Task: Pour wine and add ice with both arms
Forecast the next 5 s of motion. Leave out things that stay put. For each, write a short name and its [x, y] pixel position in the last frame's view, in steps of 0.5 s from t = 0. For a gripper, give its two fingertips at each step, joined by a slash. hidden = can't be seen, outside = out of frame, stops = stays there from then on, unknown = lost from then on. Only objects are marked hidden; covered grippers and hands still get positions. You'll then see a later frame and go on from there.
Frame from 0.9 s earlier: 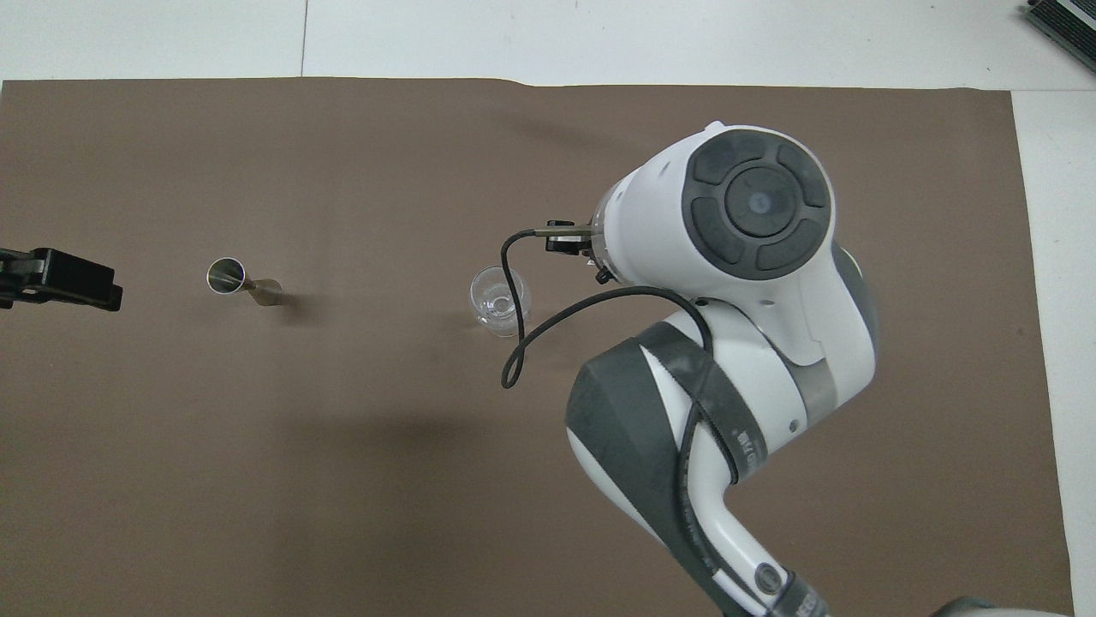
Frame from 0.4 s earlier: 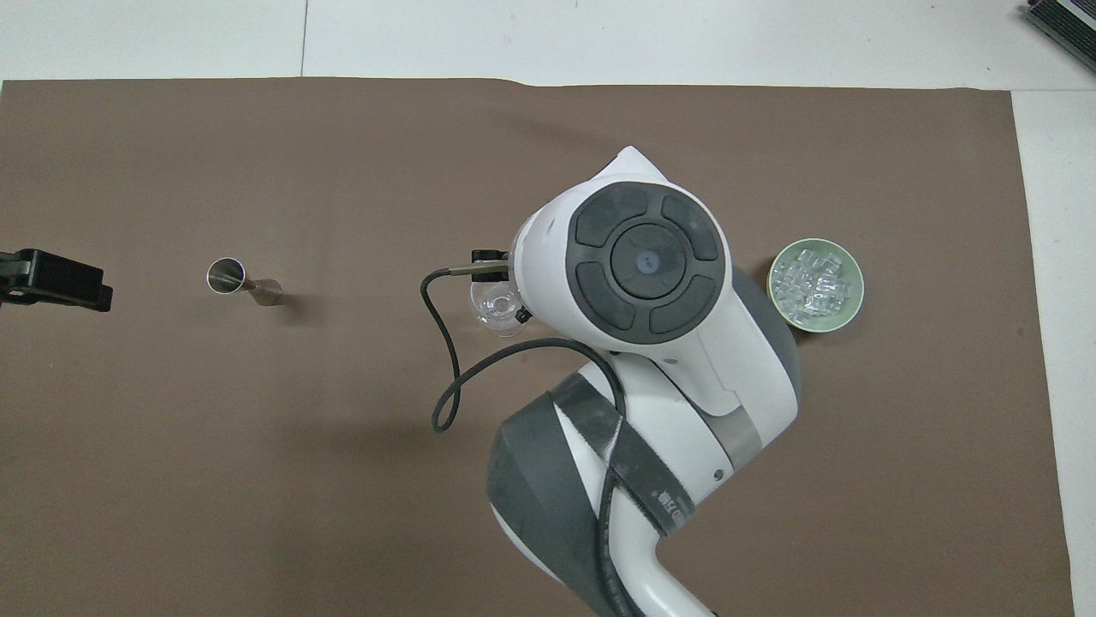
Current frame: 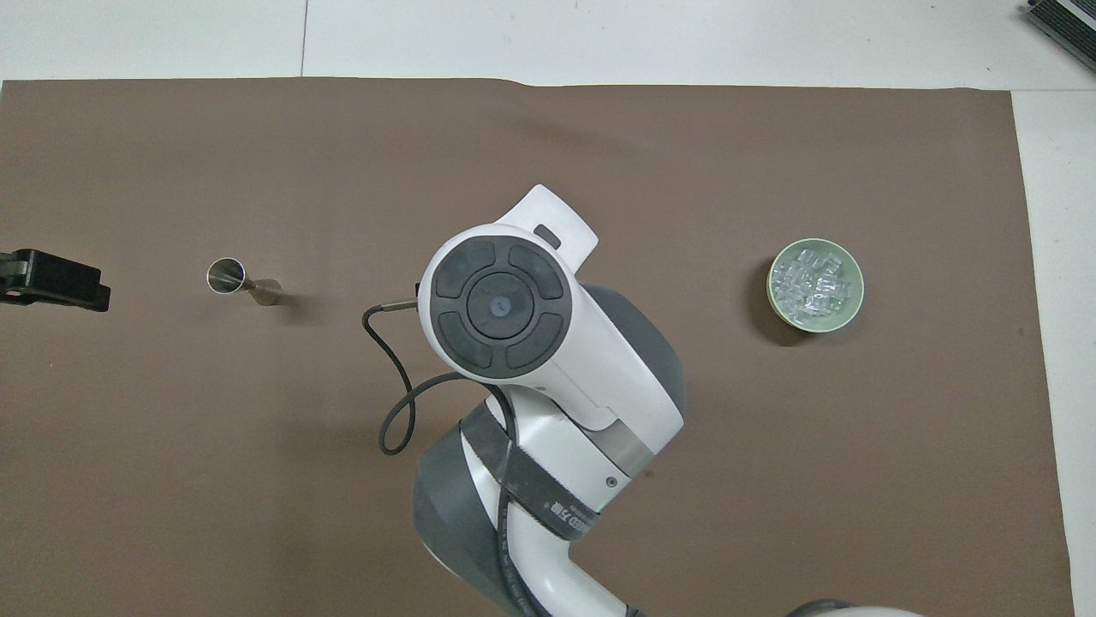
robot's right gripper: [502, 289]/[481, 290] [500, 284]/[479, 286] [502, 282]/[482, 284] [504, 282]/[484, 284] [513, 280]/[477, 283] [525, 275]/[474, 278] [639, 254]/[554, 248] [799, 266]/[701, 258] [890, 284]/[791, 267] [988, 299]/[885, 284] [1000, 314]/[900, 301]

